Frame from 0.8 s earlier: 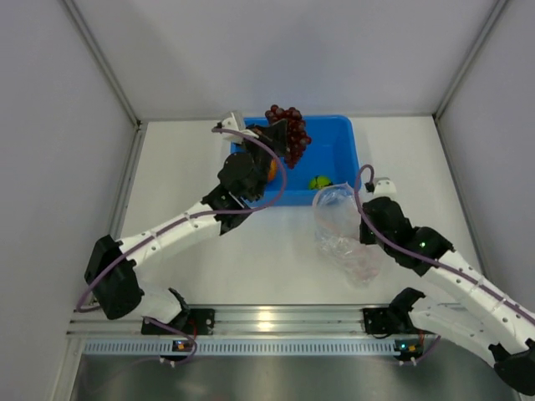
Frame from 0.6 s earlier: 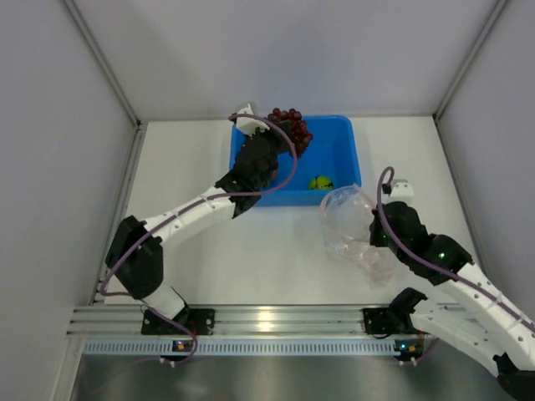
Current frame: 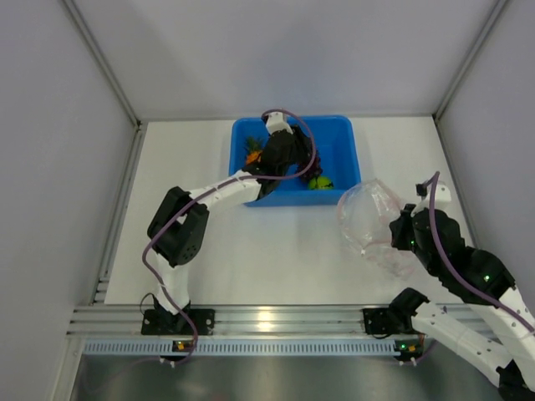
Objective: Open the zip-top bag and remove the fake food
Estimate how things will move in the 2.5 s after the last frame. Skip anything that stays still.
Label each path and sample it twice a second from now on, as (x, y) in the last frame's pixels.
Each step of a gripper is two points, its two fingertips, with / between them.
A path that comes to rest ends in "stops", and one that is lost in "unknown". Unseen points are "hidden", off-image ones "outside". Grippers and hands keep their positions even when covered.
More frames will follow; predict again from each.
clear zip-top bag: (378, 228) (372, 239) (366, 249) (362, 256) stops
robot's left gripper: (299, 143)/(310, 140) (286, 145)/(311, 138) (228, 148)/(258, 140) (187, 182)/(219, 175) (150, 211)/(184, 201) (123, 226)/(158, 215)
robot's right gripper: (392, 223)/(392, 223) (385, 224)/(385, 224) (364, 237)/(366, 237) (341, 236)/(363, 232) (377, 204)/(414, 205) (393, 211)/(432, 212)

